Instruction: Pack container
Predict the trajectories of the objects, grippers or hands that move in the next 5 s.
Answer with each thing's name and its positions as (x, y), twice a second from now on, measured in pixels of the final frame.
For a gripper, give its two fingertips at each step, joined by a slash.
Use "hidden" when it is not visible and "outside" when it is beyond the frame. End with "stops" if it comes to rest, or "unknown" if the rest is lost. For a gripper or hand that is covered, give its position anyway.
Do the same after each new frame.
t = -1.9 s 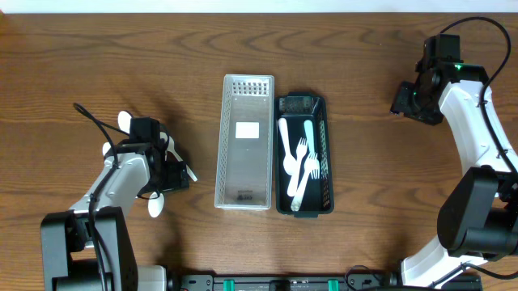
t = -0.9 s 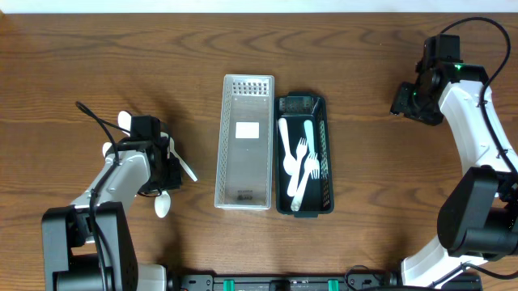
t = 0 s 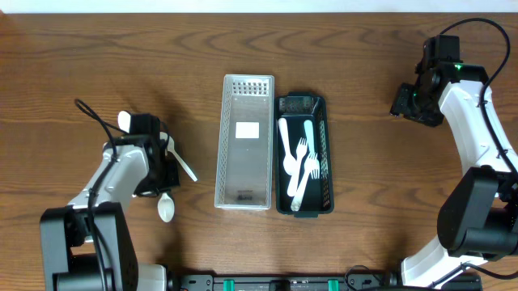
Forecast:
white plastic spoon: (163, 191) (197, 137) (242, 144) (247, 153) stops
white plastic spoon: (176, 156) (176, 156) (176, 156) (176, 156) (176, 156) (176, 156) (178, 156) (181, 155) (183, 155) (202, 155) (221, 156)
robot's left gripper: (163, 187)/(164, 187) (202, 119)/(203, 119) (240, 140)/(240, 140) (215, 125)/(251, 127) (133, 134)/(169, 114) (161, 158)/(192, 140) (167, 157)/(190, 144) (179, 153)/(180, 152) (182, 147)/(183, 147) (239, 124)/(240, 124) (236, 140)/(250, 142)

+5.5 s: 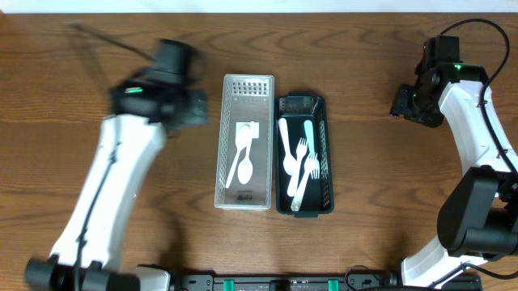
white plastic spoon: hidden (131, 140) (131, 140) (131, 140) (132, 140) (136, 138) hidden hidden hidden (238, 150) (237, 158)
robot's left gripper: (166, 112)/(197, 109) (92, 130)/(127, 113) (120, 152)/(151, 138) (120, 148)/(151, 135) (126, 149)/(151, 138) (136, 145)/(142, 143) (138, 145)/(140, 144) (151, 126)/(152, 126) (233, 128)/(234, 128) (232, 144)/(247, 146) (187, 121)/(214, 121)

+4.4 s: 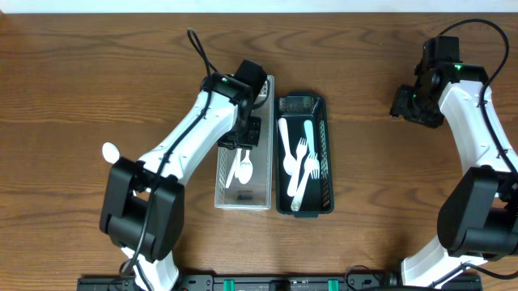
white plastic spoon: (239, 148) (237, 158) stops
white plastic spoon: (119, 169) (119, 169) (119, 169) (119, 169) (119, 169) (119, 169) (122, 168) (145, 159) (199, 136) (240, 149) (239, 155)
robot's left gripper: (234, 144)/(245, 145) (214, 129)/(235, 131) (66, 144)/(100, 122) (100, 178)/(128, 159) (108, 181)/(135, 163) (116, 174)/(131, 164) (122, 169)/(125, 168) (131, 172)/(132, 172) (197, 131)/(198, 131) (241, 147)/(242, 147) (227, 132)/(246, 137)
robot's right gripper: (395, 111)/(417, 118) (395, 112)/(417, 118) (395, 112)/(417, 118) (395, 112)/(417, 119) (395, 114)/(417, 120) (395, 115)/(417, 121) (394, 116)/(417, 121) (394, 115)/(417, 121) (395, 112)/(418, 119) (394, 112)/(418, 118) (392, 90)/(422, 97)

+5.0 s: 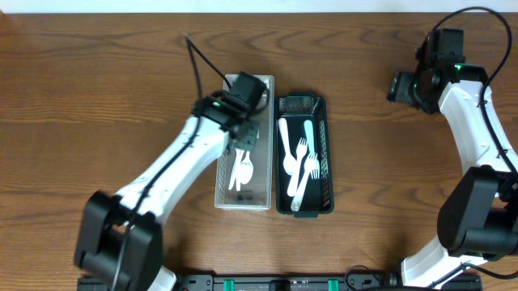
robot's left gripper: (227, 132)/(246, 137) (127, 77)/(172, 72) (98, 102)/(148, 94) (113, 175)/(162, 169) (112, 177)/(161, 170) (112, 177)/(161, 170) (112, 178)/(161, 171) (117, 192)/(165, 186) (120, 205)/(166, 200) (120, 206)/(167, 201) (118, 200)/(164, 194)
robot's right gripper: (392, 90)/(422, 97) (378, 61)/(417, 64) (392, 91)/(439, 92) (379, 180)/(426, 178) (381, 185)/(428, 184) (381, 185)/(428, 184) (388, 176)/(435, 176) (370, 164)/(414, 160) stops

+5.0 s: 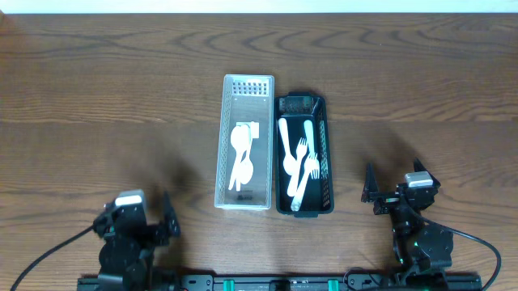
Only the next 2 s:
robot's left gripper: (118, 200)/(164, 194) (141, 164)/(185, 165) (151, 163)/(193, 166) stops

